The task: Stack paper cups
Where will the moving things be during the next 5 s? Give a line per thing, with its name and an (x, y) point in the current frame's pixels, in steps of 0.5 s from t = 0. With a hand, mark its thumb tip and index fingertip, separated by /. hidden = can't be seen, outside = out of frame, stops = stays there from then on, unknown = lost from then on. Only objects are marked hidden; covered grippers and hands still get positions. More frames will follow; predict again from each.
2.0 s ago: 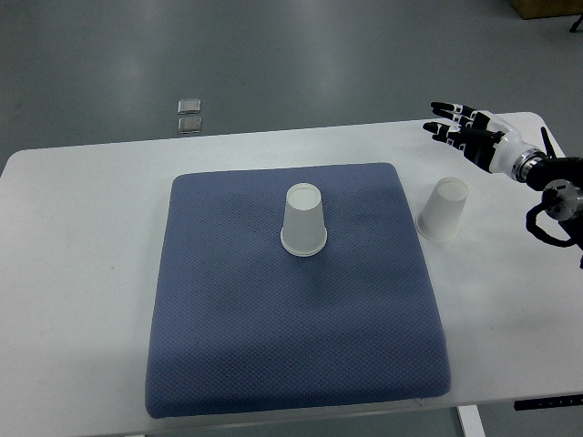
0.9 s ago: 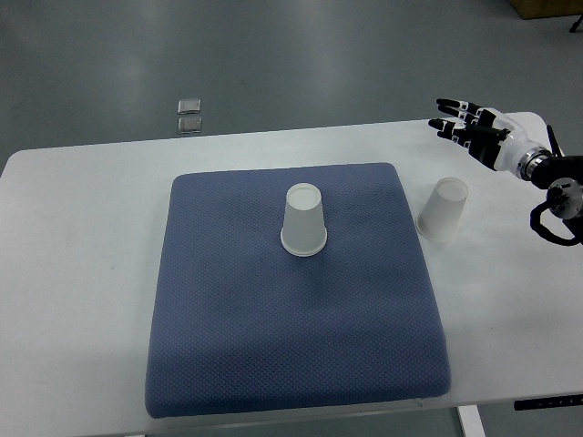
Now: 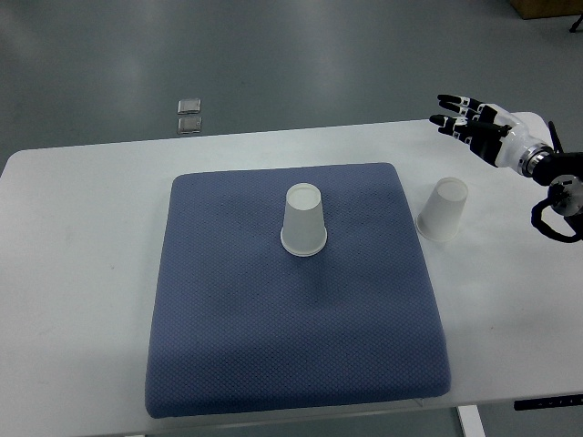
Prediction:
white paper cup: (443, 209) (443, 209) (443, 209) (443, 209) (443, 209) (443, 209) (443, 209) (442, 209) (441, 209) (439, 208) (446, 166)
five-fingered robot hand: (431, 118)/(438, 97) (433, 118)/(441, 96) (434, 130)/(438, 106) (434, 154)/(428, 126) (433, 178)/(419, 145) (441, 199)/(422, 168) (453, 207)/(430, 177) (456, 207)/(435, 177) (458, 206)/(438, 176) (456, 204)/(438, 175) (465, 162)/(448, 131)

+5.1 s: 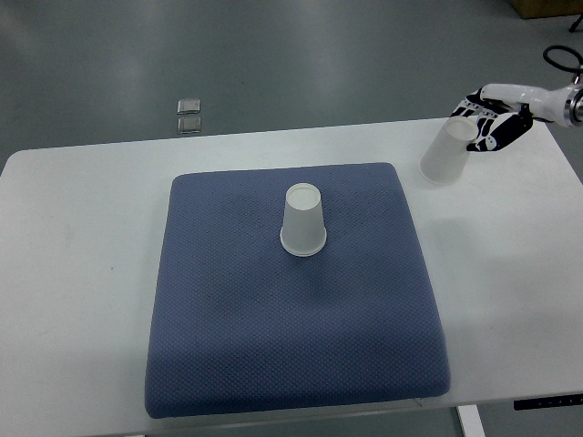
white paper cup: (448, 151) (385, 86) (341, 122) (303, 155) (309, 168) (311, 173) (307, 177) (308, 183) (305, 202) (303, 214) (303, 216)
five-fingered robot hand: (468, 147)/(452, 116) (412, 80)/(387, 44) (365, 113)/(334, 83) (325, 144)/(288, 119) (329, 156)/(292, 134) (331, 161)/(293, 140) (327, 165)/(290, 144) (327, 171)/(291, 150) (330, 180)/(292, 158) (341, 165)/(307, 137) (375, 140)/(361, 109)

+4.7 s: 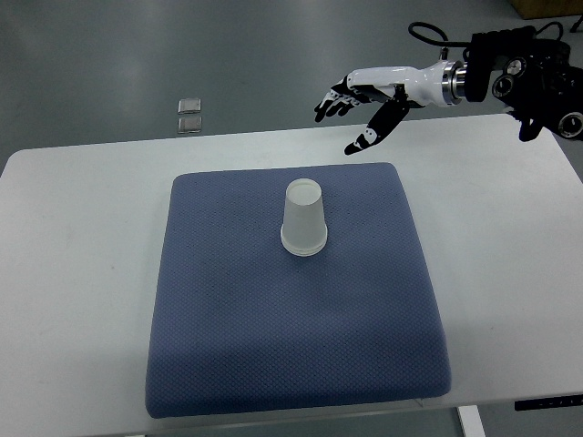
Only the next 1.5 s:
five-fingered robot hand: (346, 152)/(317, 120) (396, 131)/(392, 101) (419, 126)/(428, 100) (424, 131)/(435, 109)

